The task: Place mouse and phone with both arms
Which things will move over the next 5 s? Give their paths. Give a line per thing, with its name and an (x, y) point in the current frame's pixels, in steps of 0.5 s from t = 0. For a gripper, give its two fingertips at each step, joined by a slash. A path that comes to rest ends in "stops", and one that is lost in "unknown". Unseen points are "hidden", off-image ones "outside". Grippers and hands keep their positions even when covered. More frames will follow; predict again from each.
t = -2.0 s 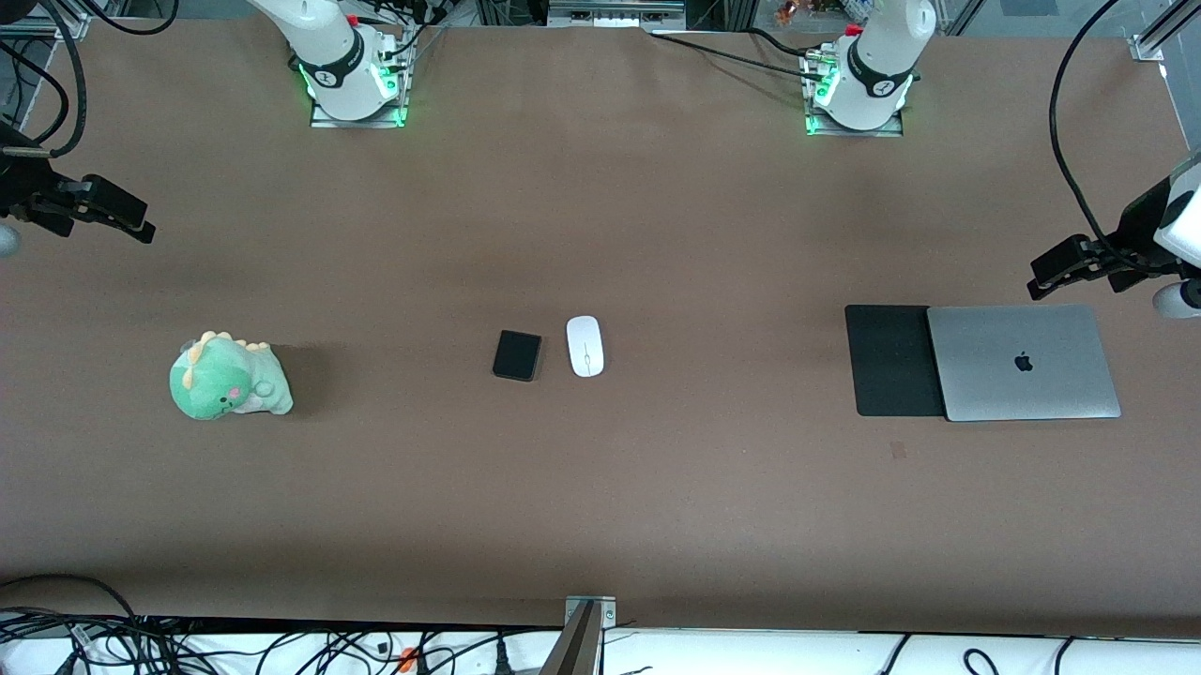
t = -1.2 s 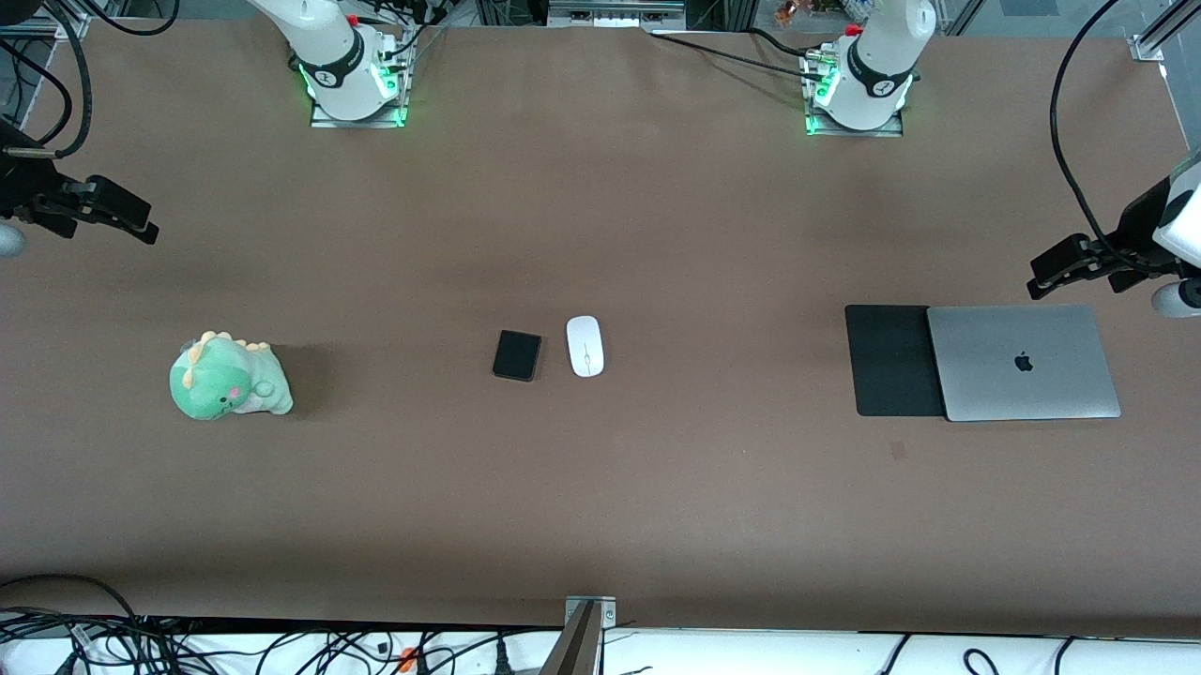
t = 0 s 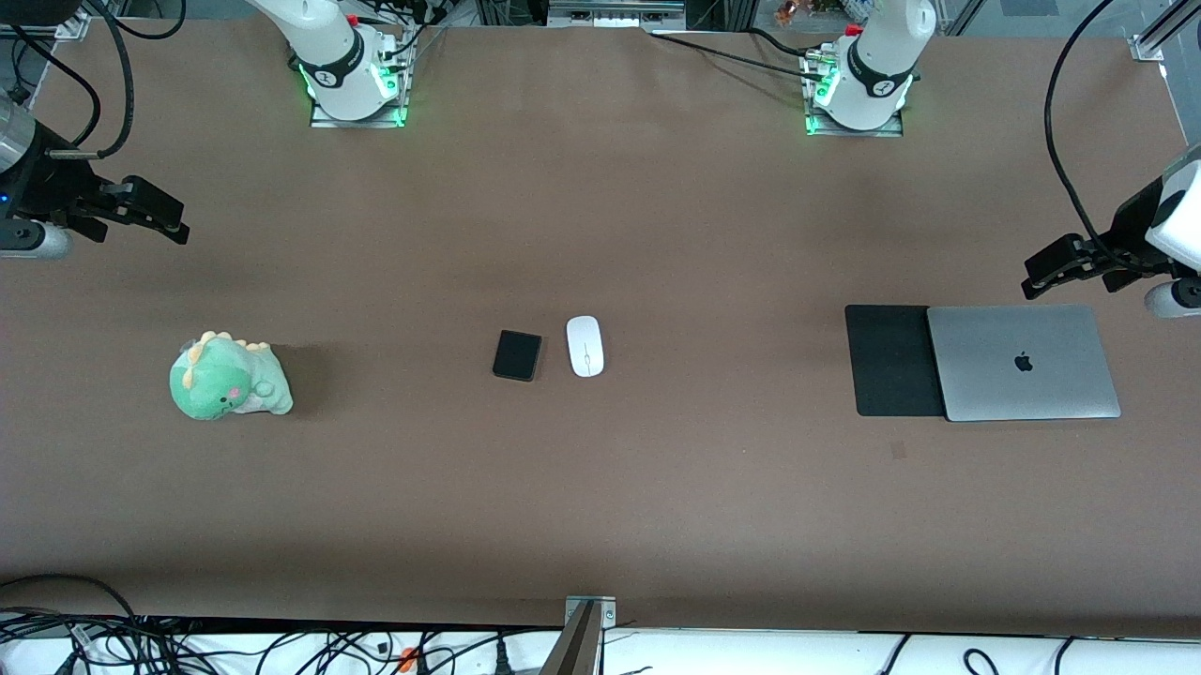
robot's left gripper: (1028, 291)/(1103, 284) (1028, 291)/(1103, 284) (1028, 291)/(1103, 284) (1022, 292)/(1097, 284) (1000, 300)/(1073, 294) (858, 320)/(922, 314) (642, 336)/(696, 323) (575, 327)/(622, 311) (566, 343)/(610, 326) stops
robot's right gripper: (107, 235)/(182, 237) (108, 236)/(183, 238) (105, 240)/(178, 243) (102, 237)/(176, 240) (102, 233)/(176, 236) (100, 225)/(174, 228) (98, 218)/(171, 222) (101, 213)/(174, 218) stops

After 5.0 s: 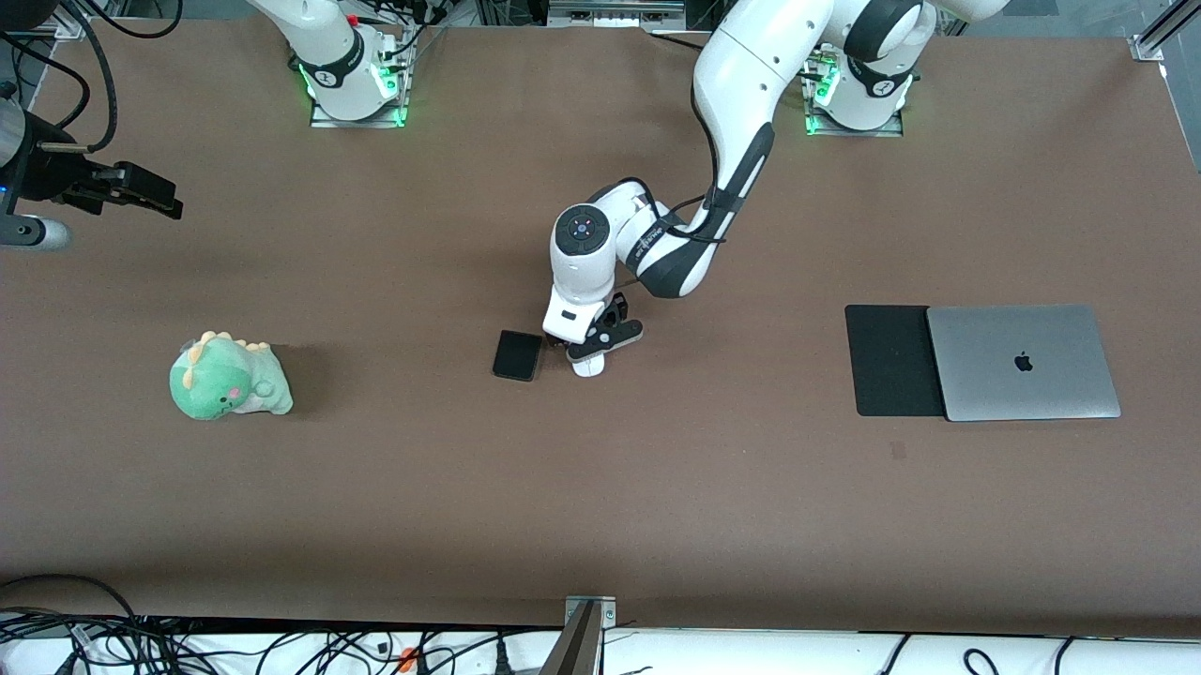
white computer mouse: (585, 345) (598, 354) (672, 401) (791, 412) (869, 402) (903, 374) (900, 365) stops
robot's left gripper: (565, 343)/(604, 328) (577, 351)/(606, 340) (649, 394)/(681, 381) (786, 412)/(822, 402) (868, 384)/(903, 380) (890, 364)/(923, 362) (882, 360)/(916, 357) (885, 369)/(936, 366) (946, 348)/(1007, 344) (1009, 312)/(1083, 307) (1022, 300)/(1096, 294)
robot's right gripper: (104, 208)/(177, 212) (104, 207)/(177, 212) (105, 208)/(177, 212) (148, 221)/(215, 221) (246, 271)/(310, 276) (371, 321)/(426, 336) (463, 357)/(511, 375) (488, 362)/(534, 375) (491, 359)/(537, 370) stops

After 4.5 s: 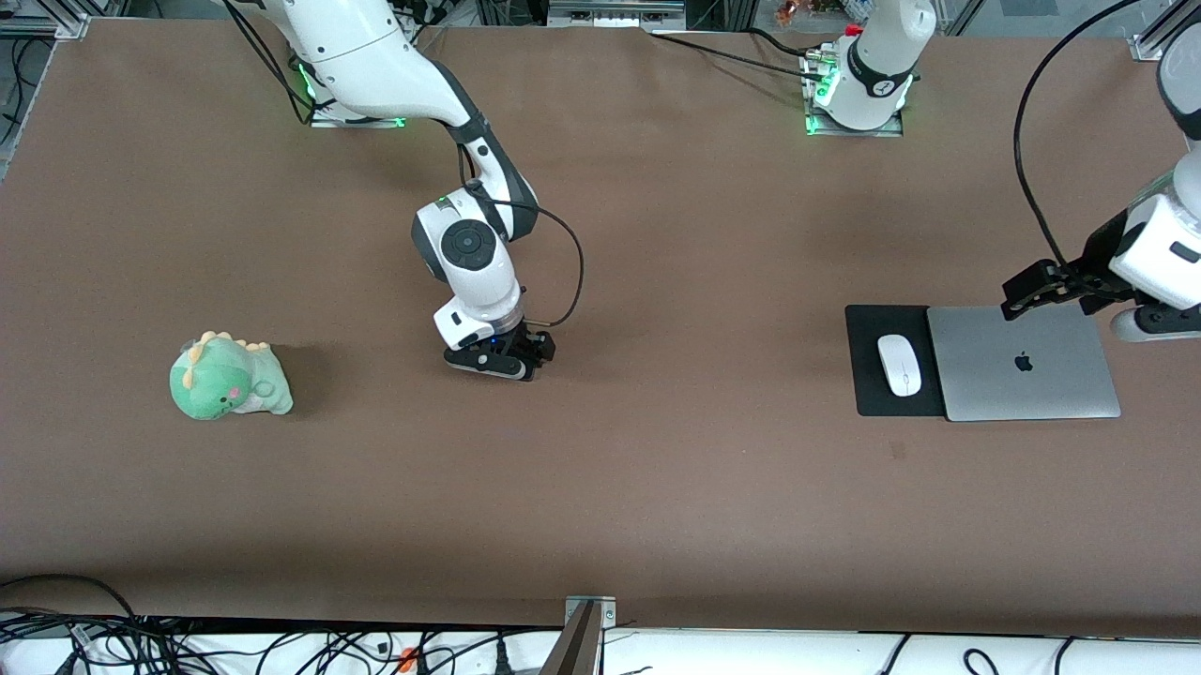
small black phone: (516, 354) (511, 355) (506, 356) (459, 369) (393, 388) (368, 384) (355, 383) stops
robot's left gripper: (1006, 313)/(1079, 308) (1021, 301)/(1095, 296) stops
robot's right gripper: (492, 354)/(538, 363) (497, 353)/(539, 360) (497, 353)/(535, 359) (432, 373)/(474, 375) (374, 385)/(416, 386) (337, 384)/(376, 382) (333, 383)/(374, 380) (325, 385)/(373, 381) (288, 370)/(340, 367) (218, 298)/(271, 294) (128, 225)/(192, 222)

